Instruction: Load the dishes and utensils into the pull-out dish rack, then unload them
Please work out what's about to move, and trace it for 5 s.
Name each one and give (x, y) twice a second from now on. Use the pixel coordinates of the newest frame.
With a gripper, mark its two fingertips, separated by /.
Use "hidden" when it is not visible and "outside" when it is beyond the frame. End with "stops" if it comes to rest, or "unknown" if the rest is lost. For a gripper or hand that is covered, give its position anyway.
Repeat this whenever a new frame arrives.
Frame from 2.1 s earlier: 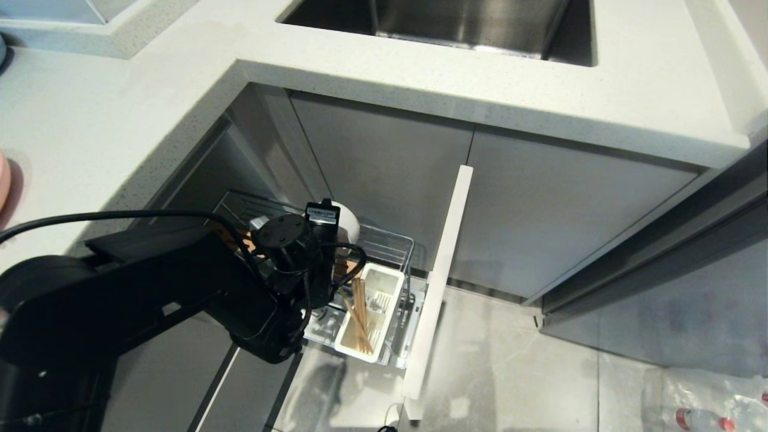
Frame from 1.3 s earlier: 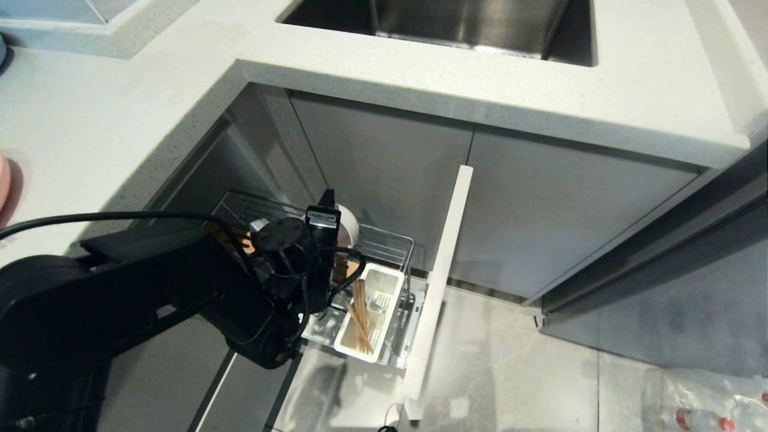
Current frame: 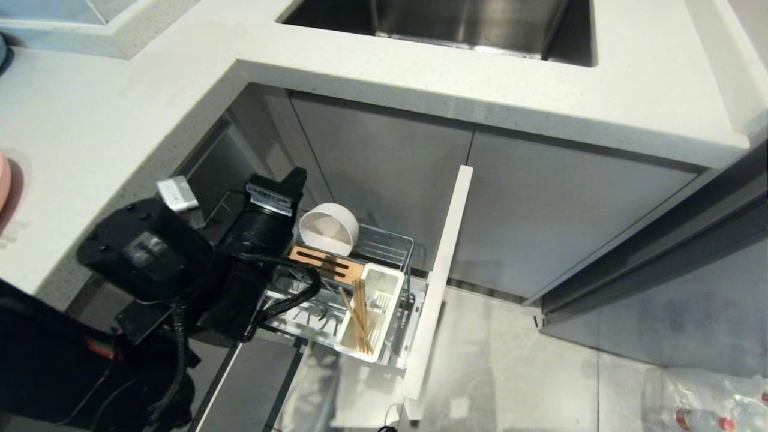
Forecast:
robot's left gripper: (303, 169)/(304, 168) (250, 116)/(250, 115) outside outside outside outside outside outside outside outside outside

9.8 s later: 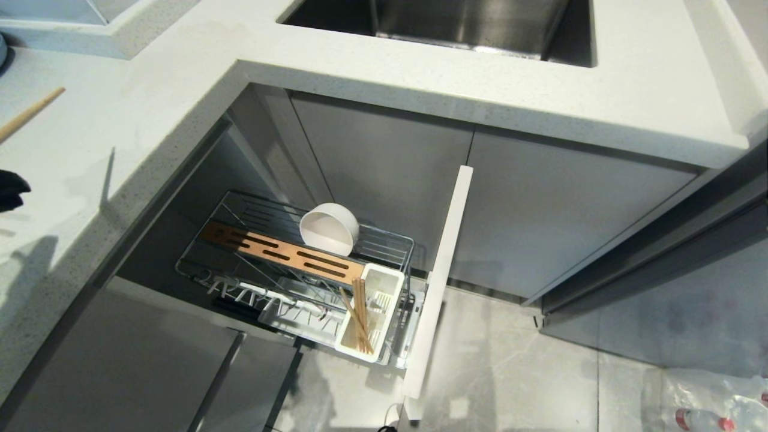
wooden chopstick: (14, 125) (94, 217) (180, 330) (239, 391) (286, 392) (306, 383) (329, 372) (345, 363) (352, 359) (355, 356) (358, 350)
robot's left gripper: outside (93, 264)/(97, 259) (188, 382)/(194, 381) outside outside (311, 413)/(318, 412) (336, 397)/(342, 395) (347, 388)/(353, 386) (355, 385)/(360, 383) (361, 380)/(366, 377) (362, 372)/(367, 370)

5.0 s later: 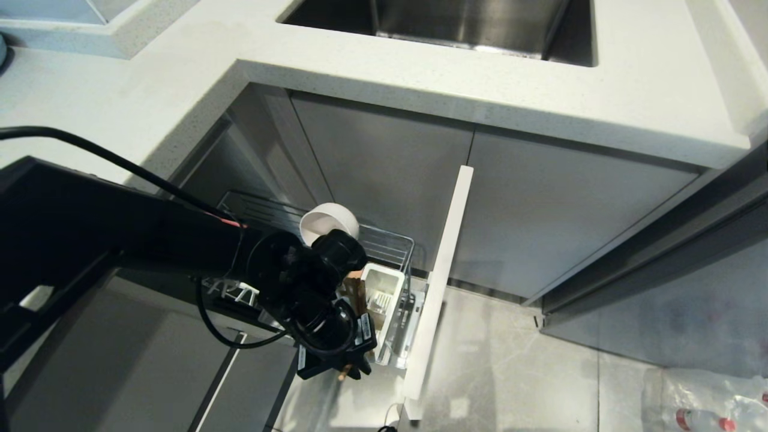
wooden chopstick: (358, 350) (370, 345) stops
robot's left gripper: (362, 372)/(367, 370) (351, 376)/(378, 364) (339, 370)/(387, 348) (325, 351)/(383, 322) (296, 321)/(353, 292) (263, 273)/(264, 272) (108, 156)/(109, 155) outside outside outside outside

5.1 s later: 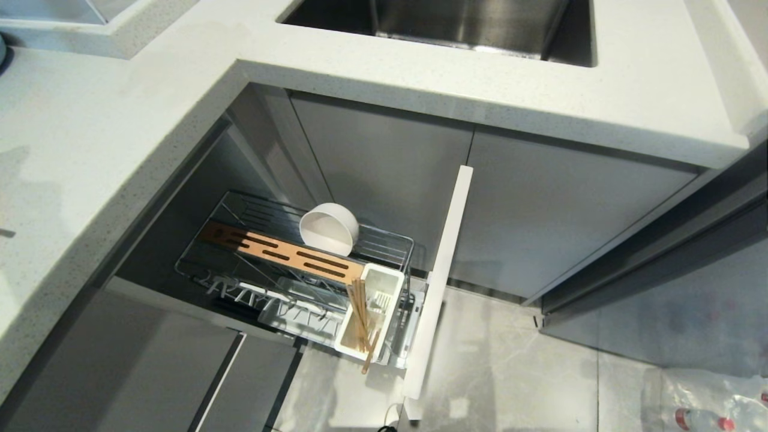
wooden chopstick: hidden hidden hidden hidden hidden hidden hidden hidden hidden (215, 377) (293, 403)
robot's left gripper: outside outside outside outside outside outside outside outside (116, 269)/(117, 268) (232, 387)/(233, 386) (298, 418)/(299, 418)

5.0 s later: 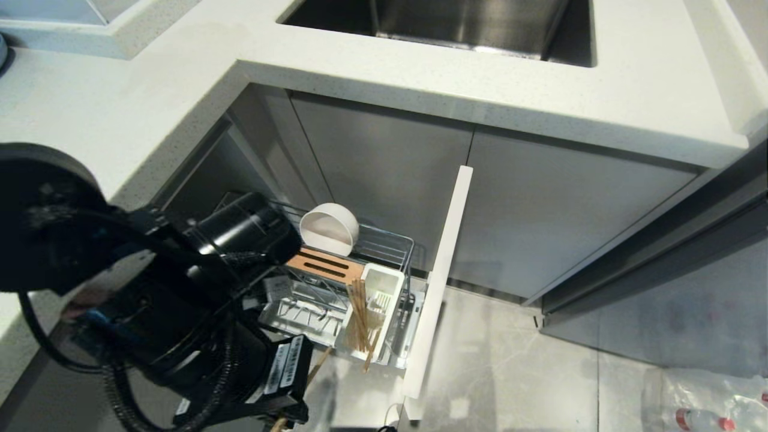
wooden chopstick: (293, 403) (329, 393) (340, 379) (348, 365) (356, 350) (362, 344) (364, 355) (366, 364) stops
robot's left gripper: (298, 418)/(299, 418) (338, 393)/(339, 393) (350, 366)/(351, 366) (367, 355)/(368, 354) (368, 345)/(369, 344) (367, 342)/(369, 341) (352, 345)/(384, 328) (341, 340)/(386, 314) (328, 327)/(371, 300) (321, 299)/(322, 298) (199, 202)/(200, 201)

